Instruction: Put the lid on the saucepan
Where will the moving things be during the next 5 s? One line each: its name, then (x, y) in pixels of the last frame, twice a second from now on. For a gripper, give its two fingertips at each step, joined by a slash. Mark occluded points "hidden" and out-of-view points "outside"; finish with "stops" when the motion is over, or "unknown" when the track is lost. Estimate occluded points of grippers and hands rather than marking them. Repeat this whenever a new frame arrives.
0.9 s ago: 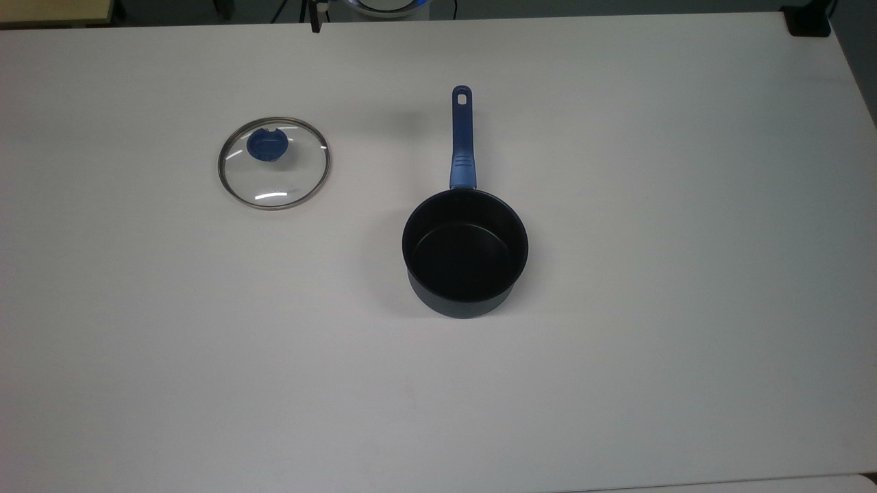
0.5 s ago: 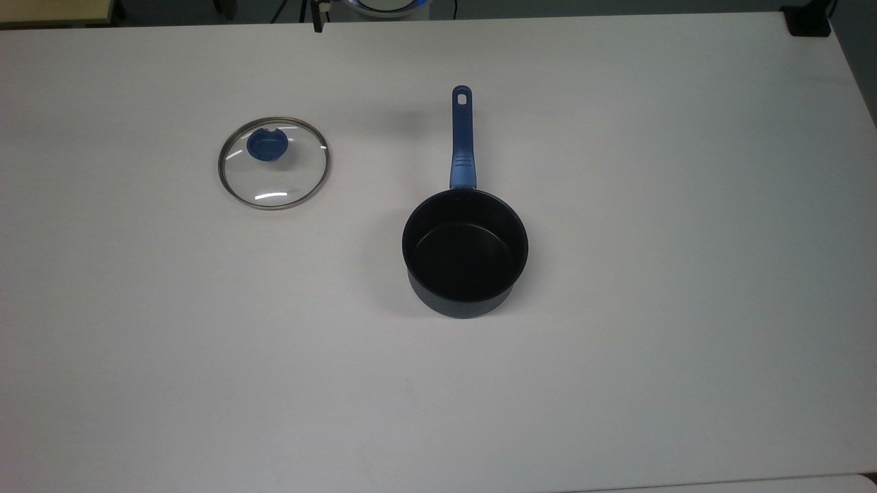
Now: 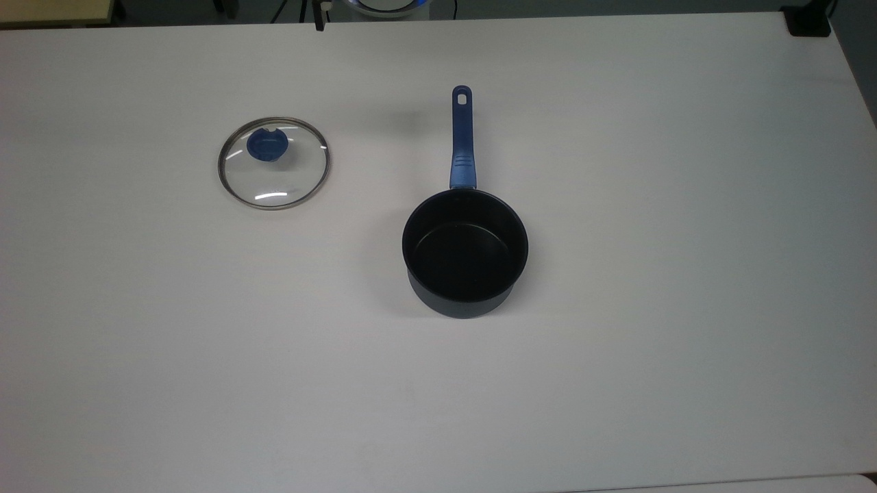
glass lid with blue knob: (274, 162) (274, 162) (274, 162) (274, 162) (281, 163) (290, 146) (349, 156) (441, 220) (473, 242) stops
robot gripper: (233, 18)/(321, 29) (221, 34)/(304, 27) (228, 91)/(300, 89) (243, 132)/(305, 137) (252, 156)/(296, 160) (255, 139)/(297, 142) (308, 141)/(355, 147) (408, 204)/(453, 212) (444, 225)/(489, 236) (441, 223)/(499, 239) (406, 162)/(476, 190)

